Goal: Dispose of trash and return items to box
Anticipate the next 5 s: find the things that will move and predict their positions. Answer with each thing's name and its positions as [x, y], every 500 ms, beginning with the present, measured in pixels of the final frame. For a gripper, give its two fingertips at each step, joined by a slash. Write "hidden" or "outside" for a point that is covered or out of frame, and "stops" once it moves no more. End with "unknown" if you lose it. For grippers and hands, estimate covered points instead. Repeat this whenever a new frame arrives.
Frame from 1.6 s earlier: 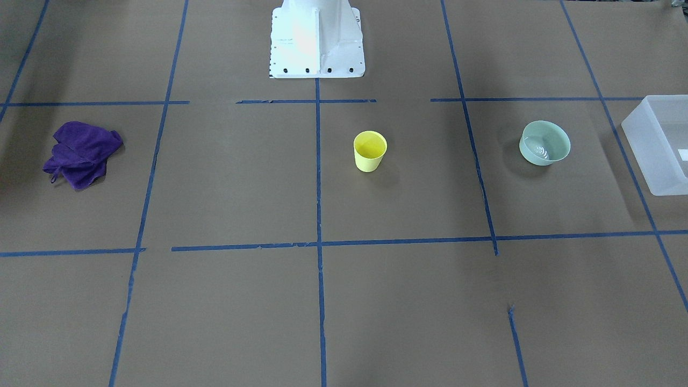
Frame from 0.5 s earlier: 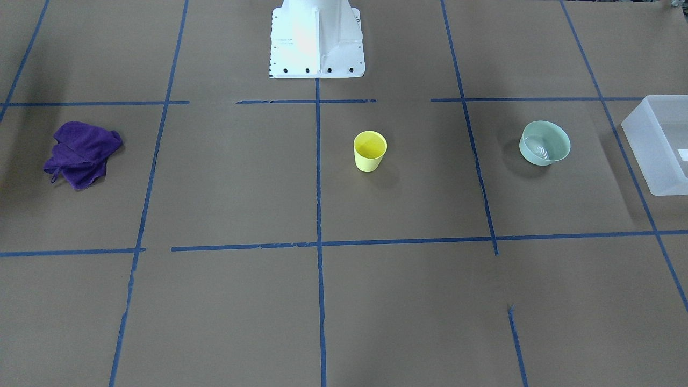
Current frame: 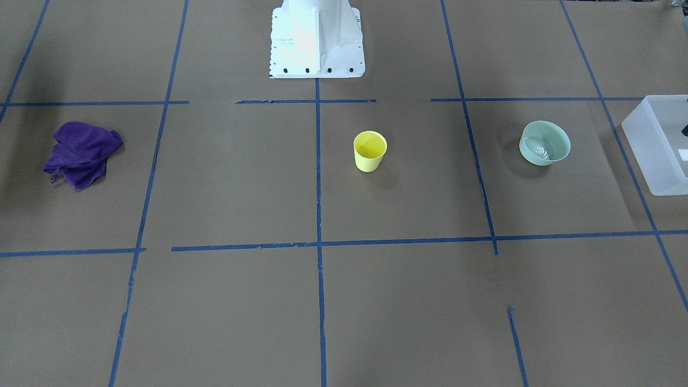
yellow cup: [370, 152] [370, 152] [370, 152] [370, 152] [370, 151] [370, 151] [379, 146] [468, 140] [562, 134] [612, 125] [662, 117]
robot's left gripper: outside/[683, 136] [618, 158]/[578, 136] [510, 135]/[474, 124] [423, 125]/[391, 128] [404, 137]/[376, 142] [392, 146]/[380, 149] [390, 139]/[389, 139] [464, 140]/[463, 140] [632, 130]/[630, 129] outside outside

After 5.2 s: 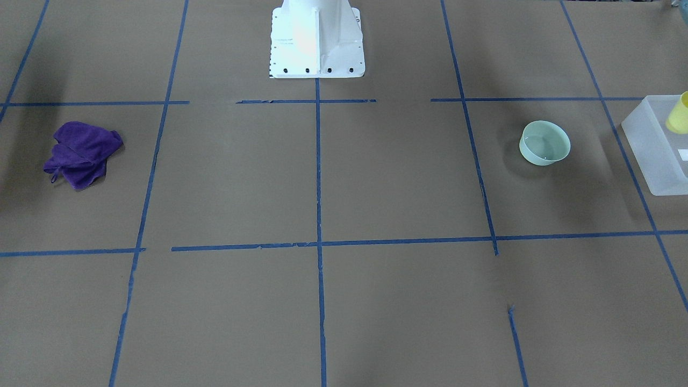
yellow cup: [682, 114] [676, 116] [670, 119] [667, 120] stops
robot's left gripper: outside outside [686, 115]/[680, 112] outside/[674, 110] outside/[677, 118] outside/[684, 128] outside/[687, 133] outside outside outside outside
robot's right gripper: outside outside outside outside outside [53, 149]/[9, 159] [85, 164]/[47, 171] [83, 169]/[69, 172] [67, 170]/[64, 170] outside outside

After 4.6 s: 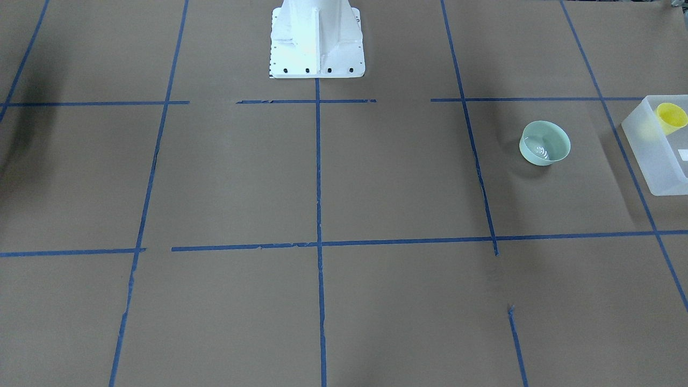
pale green bowl: [544, 143] [544, 143] [544, 143] [544, 143] [544, 143] [544, 143] [561, 134] [583, 124] [604, 113] [653, 120] [685, 126]
robot's left gripper: outside outside outside/[681, 147] [677, 163]/[633, 153] [613, 157]/[579, 148] [577, 157]/[558, 152] [561, 155]/[560, 154] [559, 134]/[559, 133] [618, 122]/[617, 122] outside outside

